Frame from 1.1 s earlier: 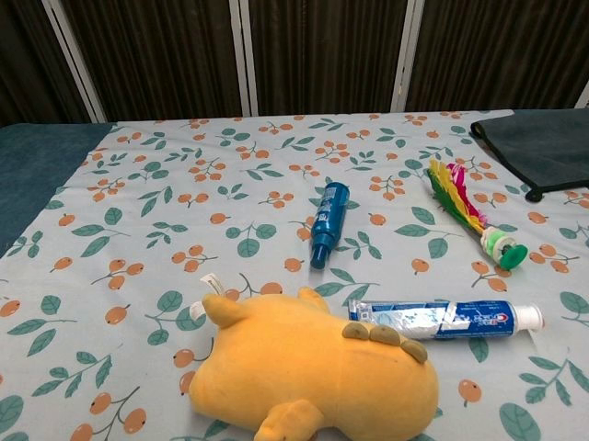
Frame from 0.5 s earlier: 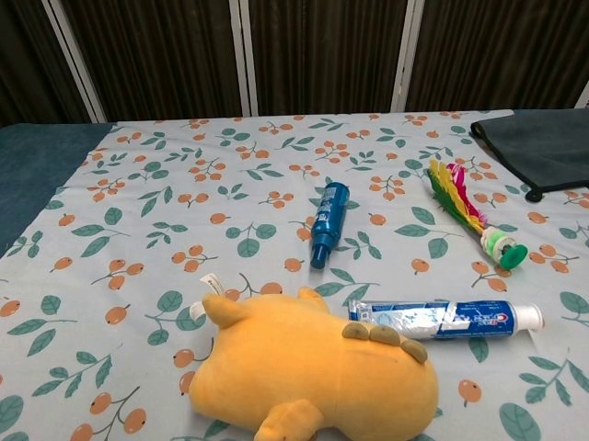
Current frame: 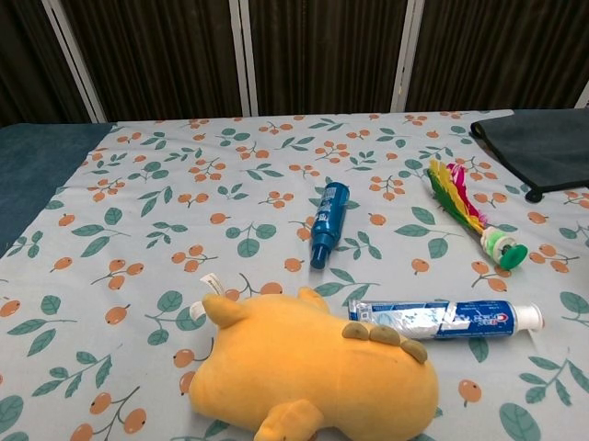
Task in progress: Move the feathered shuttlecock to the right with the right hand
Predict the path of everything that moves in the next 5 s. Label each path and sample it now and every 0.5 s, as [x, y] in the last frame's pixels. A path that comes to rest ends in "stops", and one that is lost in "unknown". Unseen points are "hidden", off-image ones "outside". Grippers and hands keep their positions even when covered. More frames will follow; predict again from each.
colorful feathered shuttlecock: [473, 213] [473, 213] [473, 213] [473, 213] [473, 213] [472, 214] [471, 215] [467, 214] [470, 195] [484, 154] [521, 153]
robot's right hand: outside [554, 129] [485, 153] [471, 177] [465, 186] [462, 192] [464, 196] [463, 198] [455, 183] [474, 150] [524, 151]

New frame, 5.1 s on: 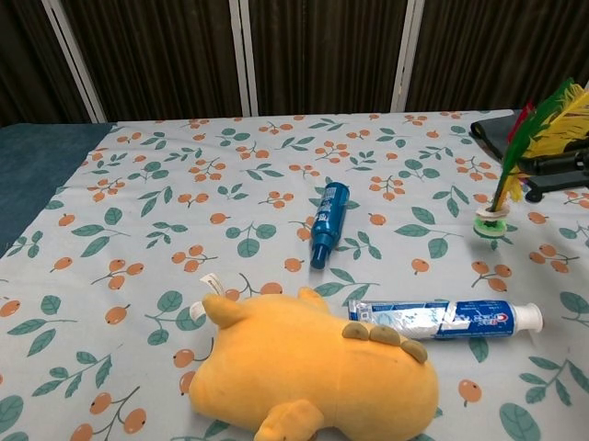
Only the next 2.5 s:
colorful feathered shuttlecock: [529, 154] [549, 176] [561, 194] [567, 209] [572, 217] [572, 218]
robot's right hand: [529, 157] [549, 180] [562, 196] outside outside outside

